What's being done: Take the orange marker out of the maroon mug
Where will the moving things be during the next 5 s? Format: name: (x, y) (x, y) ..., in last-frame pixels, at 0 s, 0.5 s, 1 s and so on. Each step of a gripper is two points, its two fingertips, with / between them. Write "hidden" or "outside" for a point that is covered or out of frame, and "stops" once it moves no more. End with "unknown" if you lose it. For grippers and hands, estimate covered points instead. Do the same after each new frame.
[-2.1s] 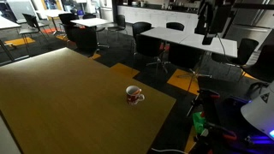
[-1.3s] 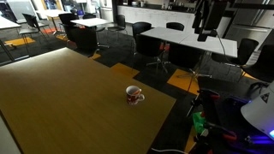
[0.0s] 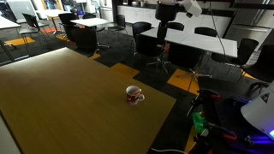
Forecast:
gripper: (159, 41)/(158, 51) (158, 47)/(156, 57) (155, 48)/(152, 57) (149, 55)/(146, 63) (148, 65)/(146, 73) (148, 71)/(146, 79) (148, 73)/(146, 81) (147, 80)/(145, 88) (145, 85)/(144, 91) (142, 87)/(141, 92) (139, 88)/(138, 92)

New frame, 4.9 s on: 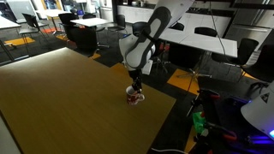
orange marker: (134, 94) (134, 95) (134, 95) (134, 90) (135, 86) (134, 85) (125, 97) (116, 109) (110, 119) (111, 124) (112, 130)
gripper: (140, 88)/(139, 93) (138, 89)/(137, 93) (138, 91)/(137, 93) (137, 90)/(137, 92) (139, 84)/(139, 86) (140, 78)/(139, 79) (132, 86)/(131, 88) (119, 106)/(118, 109) (117, 117)/(116, 119) (119, 118)/(117, 125) (121, 116)/(115, 131)

